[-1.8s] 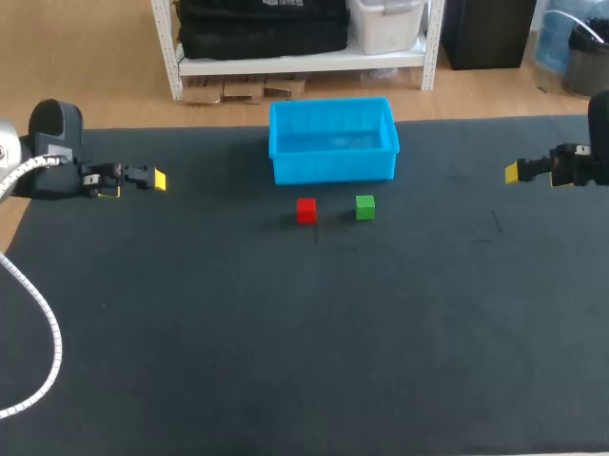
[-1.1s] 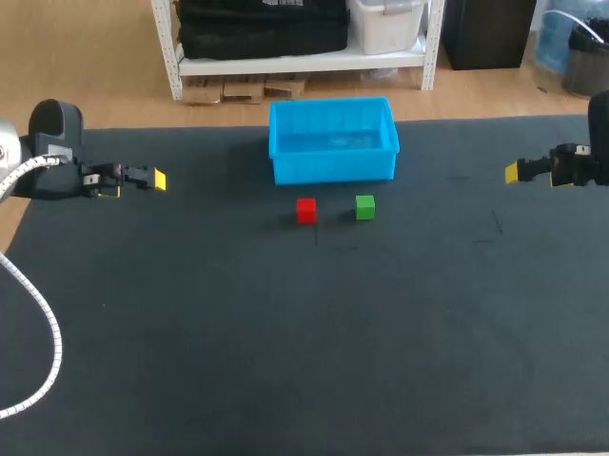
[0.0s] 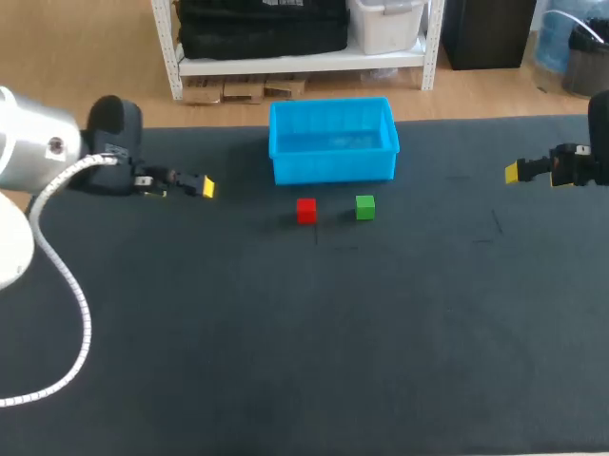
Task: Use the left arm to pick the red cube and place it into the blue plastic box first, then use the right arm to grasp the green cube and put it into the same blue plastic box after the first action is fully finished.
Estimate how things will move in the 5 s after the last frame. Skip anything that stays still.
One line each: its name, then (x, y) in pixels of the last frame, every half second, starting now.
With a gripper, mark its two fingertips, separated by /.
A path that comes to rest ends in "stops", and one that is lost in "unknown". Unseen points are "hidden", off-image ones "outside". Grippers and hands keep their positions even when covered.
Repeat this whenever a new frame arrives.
left gripper: (212, 190)/(165, 192) (248, 195)/(198, 197) (262, 197)/(211, 199) (263, 198)/(211, 199) (280, 198)/(227, 200) (297, 198)/(243, 200) (310, 201)/(254, 205) (323, 206)/(268, 210) (325, 204)/(272, 209) (328, 207)/(275, 211) (330, 211)/(277, 216)

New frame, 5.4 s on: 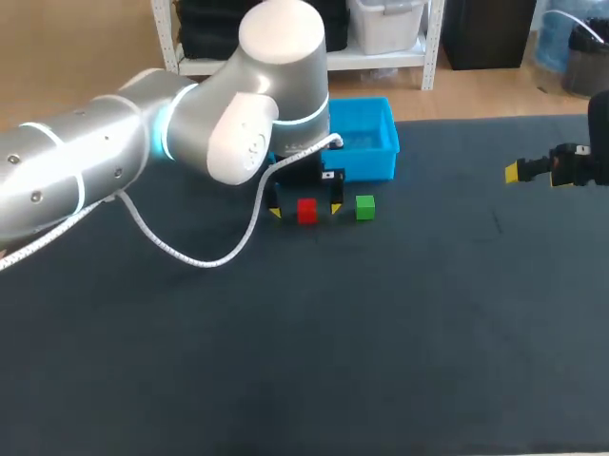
red cube: (306, 211) (306, 211) (307, 211) (307, 207) (306, 198) (300, 181) (293, 161) (289, 145) (290, 131) (292, 118) (294, 109)
left gripper: (332, 214)/(280, 218) (326, 215)/(285, 218) (321, 217)/(291, 218) (318, 213)/(297, 214) (317, 204)/(297, 205) (312, 187)/(290, 188) (306, 167)/(284, 168) (301, 151)/(280, 152) (303, 137)/(282, 139) (304, 123)/(284, 125) (306, 113)/(285, 115)

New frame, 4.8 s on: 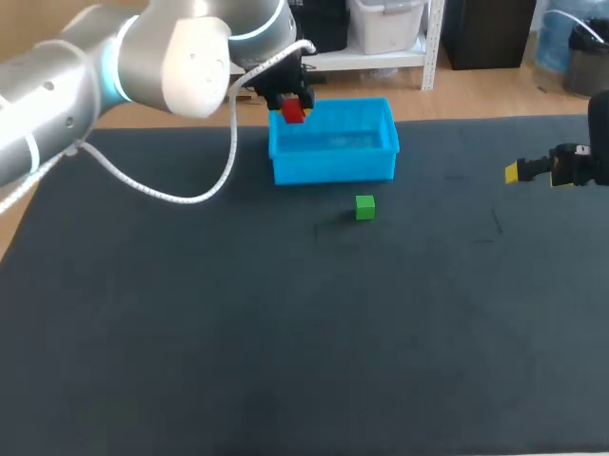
red cube: (293, 110) (295, 106) (300, 110) (301, 119) (301, 128) hidden hidden hidden hidden hidden hidden
left gripper: (305, 115)/(285, 117) (307, 111)/(286, 113) (312, 116)/(291, 117) (311, 124)/(291, 124) (311, 134)/(291, 134) (321, 136)/(284, 135) (326, 129)/(276, 127) (314, 127)/(262, 125) (292, 131)/(240, 130) (265, 162)/(214, 162) (237, 191)/(187, 190)

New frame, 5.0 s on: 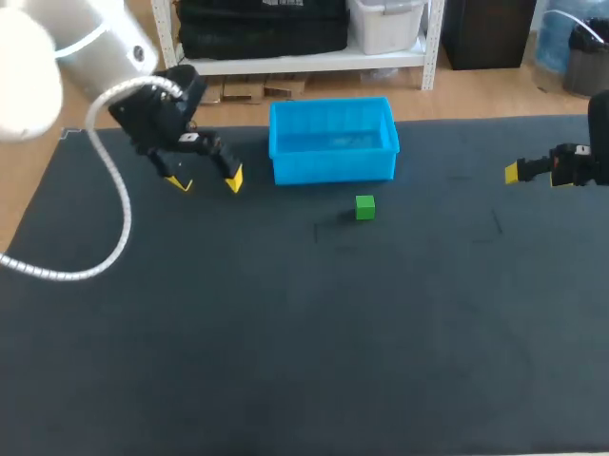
left gripper: (237, 191)/(187, 190) (222, 199)/(176, 199) (206, 204)/(166, 200) (204, 204)/(164, 199) stops
right gripper: (506, 175)/(551, 180) (506, 175)/(551, 180) (506, 175)/(551, 180) (488, 168)/(537, 168) (470, 162)/(524, 156) (447, 159)/(505, 149) (408, 173)/(464, 163) (388, 180)/(442, 171) (385, 178)/(438, 170) (374, 187)/(429, 181) (362, 199)/(415, 195)

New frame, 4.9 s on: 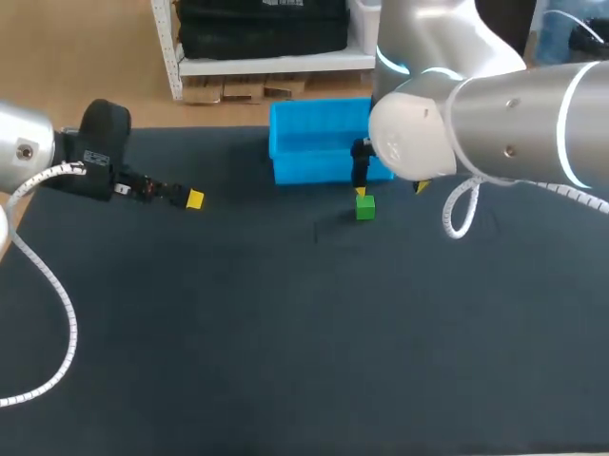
green cube: (364, 207) (364, 207) (364, 207) (364, 207) (364, 207) (364, 207) (364, 207) (364, 207) (364, 205) (364, 185) (365, 154)
right gripper: (363, 198)/(416, 194) (361, 202)/(414, 199) (358, 200)/(410, 196) (345, 200)/(396, 193) (338, 201)/(388, 193) (337, 210)/(388, 203) (337, 215)/(388, 210) (346, 218)/(381, 213) (354, 216)/(375, 213) (354, 196)/(374, 192) (356, 164)/(375, 161)

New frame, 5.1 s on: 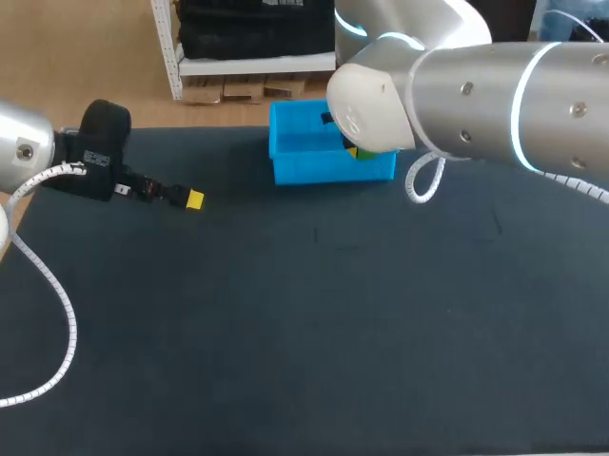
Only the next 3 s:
right gripper: (356, 158)/(376, 154) (356, 147)/(377, 144) (360, 134)/(381, 130) (358, 125)/(378, 121) (359, 130)/(379, 126) (360, 134)/(379, 129) (360, 136)/(379, 131)

